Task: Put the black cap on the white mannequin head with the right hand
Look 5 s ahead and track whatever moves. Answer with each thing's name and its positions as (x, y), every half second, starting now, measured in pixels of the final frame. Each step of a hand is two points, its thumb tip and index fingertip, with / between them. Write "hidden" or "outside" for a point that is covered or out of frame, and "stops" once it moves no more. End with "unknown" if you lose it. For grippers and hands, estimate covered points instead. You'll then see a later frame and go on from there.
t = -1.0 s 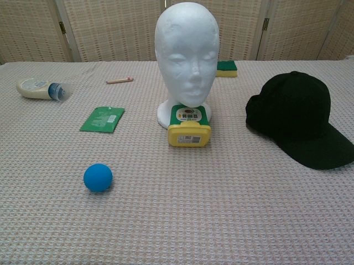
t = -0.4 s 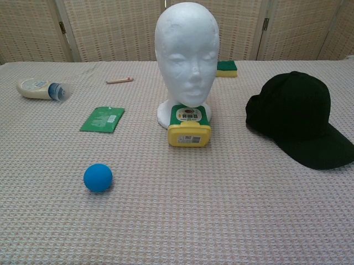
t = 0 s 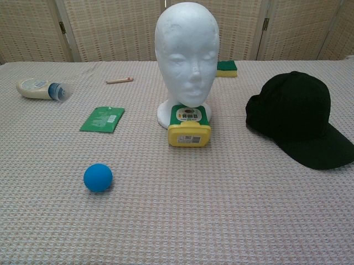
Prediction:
black baseball cap: (299, 118) (299, 118) (299, 118) (298, 118) (294, 118) (288, 109) (306, 72) (302, 16) (259, 1) (210, 0) (178, 0)
right robot hand: outside (353, 179)/(350, 140) (353, 168)/(331, 130) (346, 164)/(331, 133) (334, 157)/(318, 130) (330, 135)/(318, 118) (347, 88)/(334, 65) outside (296, 0)/(279, 0) (259, 0)/(244, 0) (219, 7)/(205, 0)

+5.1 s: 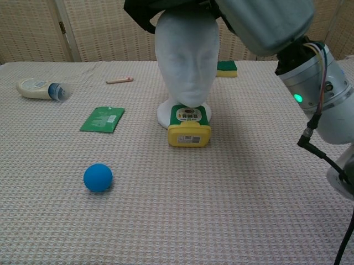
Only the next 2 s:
black baseball cap: (174, 0) (179, 14) (189, 30) (191, 34) (191, 35)
right robot hand: (213, 9)/(200, 0) (218, 38)/(205, 11) (229, 60)/(210, 26) (241, 82)/(205, 15) outside

